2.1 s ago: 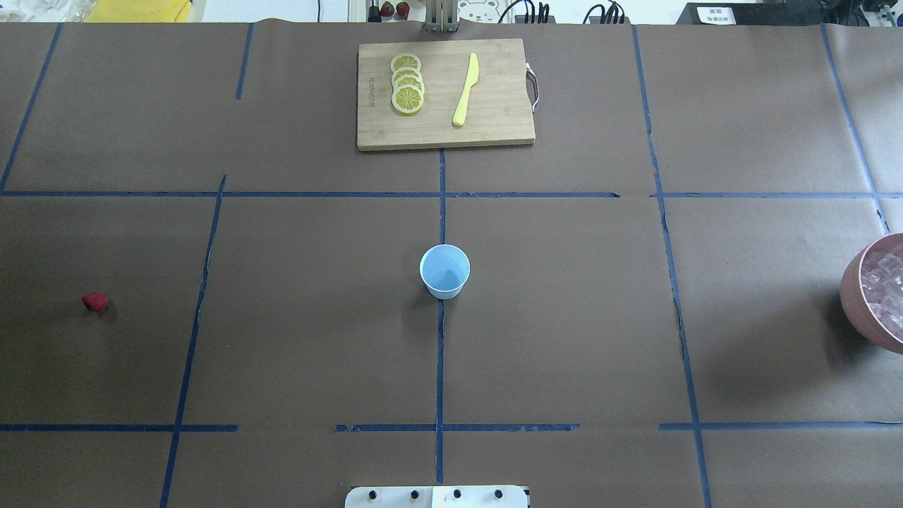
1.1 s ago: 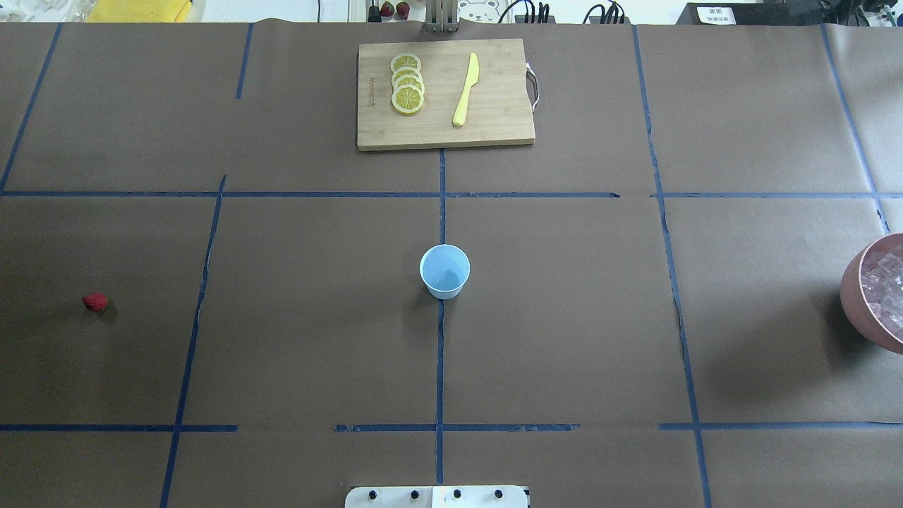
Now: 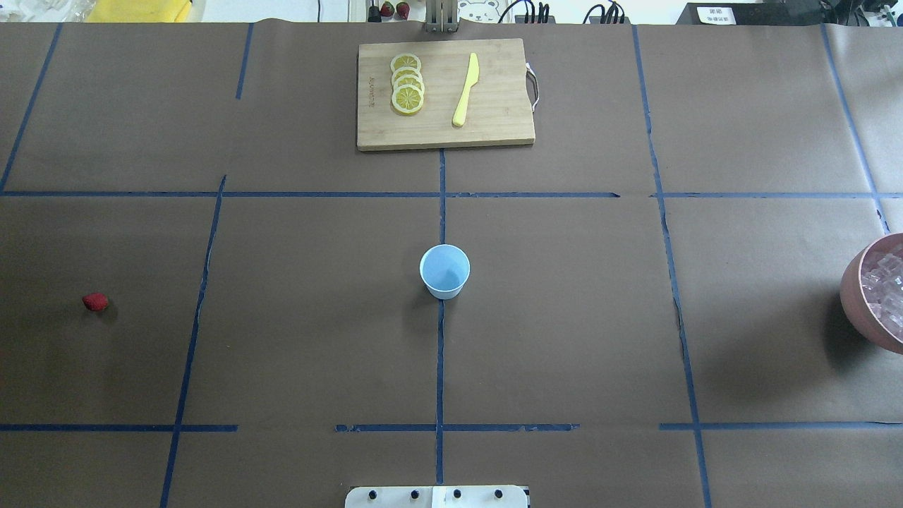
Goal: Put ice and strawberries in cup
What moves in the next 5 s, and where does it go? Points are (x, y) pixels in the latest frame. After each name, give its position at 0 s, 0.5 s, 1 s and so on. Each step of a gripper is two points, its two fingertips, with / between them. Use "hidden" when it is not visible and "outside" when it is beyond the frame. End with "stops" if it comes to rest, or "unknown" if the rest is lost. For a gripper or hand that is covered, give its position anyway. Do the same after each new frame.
clear ice cube: (897, 299) (897, 299) (897, 299) (897, 299) (897, 299) (898, 299) (900, 301) hidden hidden (878, 265) (706, 248)
right gripper: outside outside outside (896, 294)/(902, 305) (892, 294)/(902, 306) (895, 296)/(902, 307) (899, 298)/(902, 308) outside outside (866, 260)/(889, 271) (695, 243)/(716, 255)

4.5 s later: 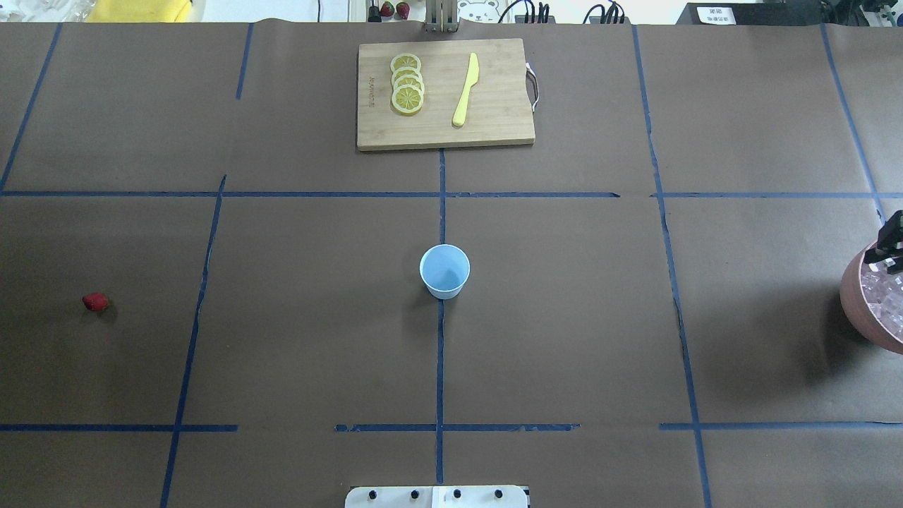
clear ice cube: (878, 265) (697, 247) (519, 229) (454, 247) (448, 263) (451, 279) stops
right gripper: (866, 260)/(889, 271) (686, 242)/(707, 255) (508, 225)/(527, 239) (442, 241)/(464, 255) (431, 249)/(461, 265) (450, 231)/(498, 256) (584, 184)/(628, 211) (742, 201)/(788, 216) outside outside (896, 268)/(902, 284)

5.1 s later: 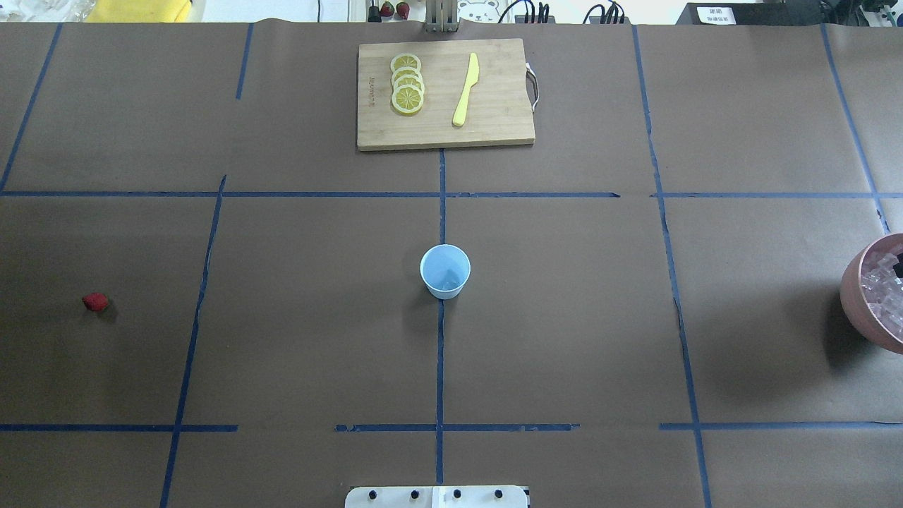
clear ice cube: (893, 277) (893, 277) (895, 278) (898, 280) hidden hidden hidden (617, 251) (476, 270) (447, 275) (444, 275)
right gripper: (895, 270)/(902, 285) (890, 276)/(902, 286) (889, 279)/(902, 287) (893, 279)/(902, 288) (898, 272)/(902, 283) (847, 260)/(854, 272) (736, 245)/(750, 255) (605, 247)/(623, 257) (465, 266)/(483, 277) (437, 272)/(456, 283) (429, 265)/(460, 282)

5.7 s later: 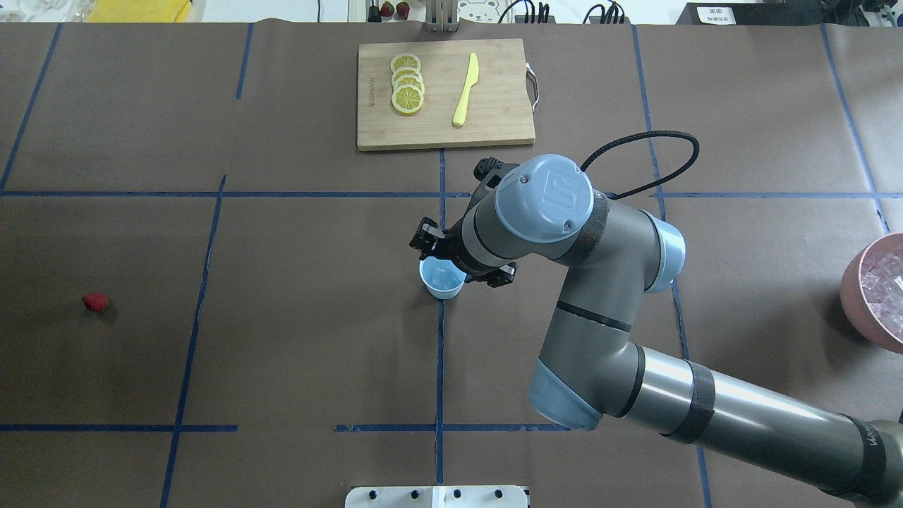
right gripper: (420, 255)/(467, 281) (440, 237)/(487, 263) (574, 209)/(620, 235) (741, 223)/(789, 237) outside outside outside outside outside outside outside

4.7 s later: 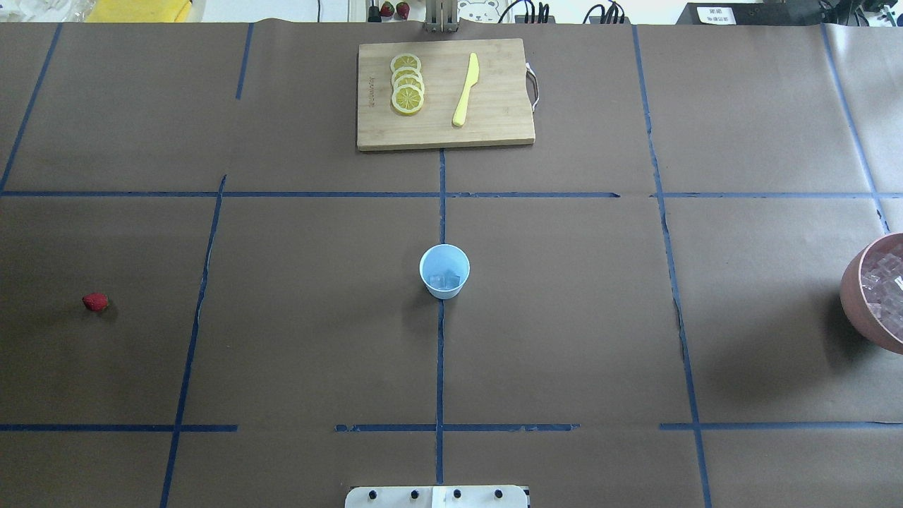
clear ice cube: hidden hidden hidden hidden (767, 210) (579, 214) (467, 249) (439, 260) (440, 266) stops
right gripper: outside outside outside outside (755, 206)/(777, 215) (567, 210)/(588, 222) (454, 242)/(476, 256) (435, 242)/(462, 258) (453, 222)/(490, 247) (472, 203)/(518, 236) (593, 170)/(650, 205)

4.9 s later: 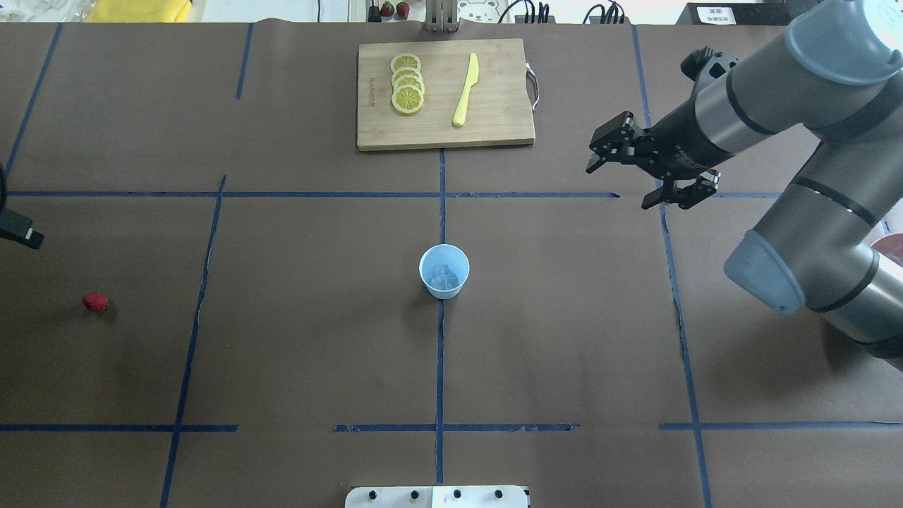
red strawberry: (96, 302) (96, 302) (96, 302) (96, 302) (96, 302) (96, 302) (96, 302) (101, 299) (182, 265) (296, 255) (385, 255)
right gripper: (588, 171)/(645, 206) (635, 161)/(691, 196) (643, 161)/(700, 195) (643, 161)/(700, 195) (643, 161)/(700, 195) (643, 161)/(700, 195) (644, 161)/(700, 195) (646, 161)/(702, 196) (682, 164)/(740, 197) (728, 172)/(786, 200) (745, 176)/(803, 201)
left gripper: (41, 236)/(37, 248) (68, 269)/(64, 282) (92, 289)/(87, 302) (110, 295)/(105, 309) (113, 298)/(108, 313) (108, 295)/(104, 310) (105, 296)/(100, 309) (110, 294)/(105, 306) (191, 259)/(186, 271) (307, 248)/(300, 263) (395, 248)/(389, 262)

